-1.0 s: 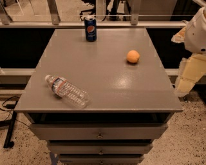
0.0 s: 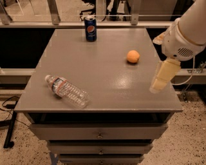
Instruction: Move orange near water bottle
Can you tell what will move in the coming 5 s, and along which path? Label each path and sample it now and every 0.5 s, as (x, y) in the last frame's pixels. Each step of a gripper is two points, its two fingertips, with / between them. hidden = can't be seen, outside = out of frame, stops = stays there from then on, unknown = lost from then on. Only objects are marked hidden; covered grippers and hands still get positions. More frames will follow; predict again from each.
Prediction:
orange: (133, 57) (133, 57) (133, 57) (133, 57) (133, 57) (133, 56) (133, 55) (133, 52) (134, 49) (129, 47) (119, 53)
robot gripper: (153, 91)/(154, 41) (141, 82)/(148, 40) (134, 73)/(145, 39) (130, 67)/(141, 40) (129, 64)/(137, 45) (128, 61)/(134, 51) (127, 59)/(132, 51) (128, 56)/(133, 48) (128, 53)/(133, 45) (124, 52)/(128, 43) (114, 59)/(118, 49)

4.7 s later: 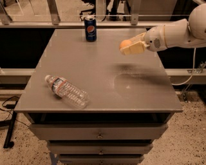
orange: (127, 47) (116, 57) (109, 65) (106, 71) (105, 76) (104, 81) (103, 84) (102, 86) (101, 87) (100, 87) (99, 88)
robot gripper: (121, 52)/(126, 43) (111, 63)/(115, 52) (104, 71)/(108, 59) (101, 77)/(105, 64) (101, 83)/(103, 69) (99, 88)/(102, 74) (98, 92)/(100, 77) (98, 93)/(99, 79) (97, 94)/(98, 80) (97, 97)/(98, 78) (101, 102)/(102, 72)

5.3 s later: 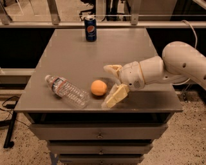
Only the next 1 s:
robot gripper: (103, 106)/(104, 68) (113, 98)/(118, 61) (123, 91)/(132, 54)

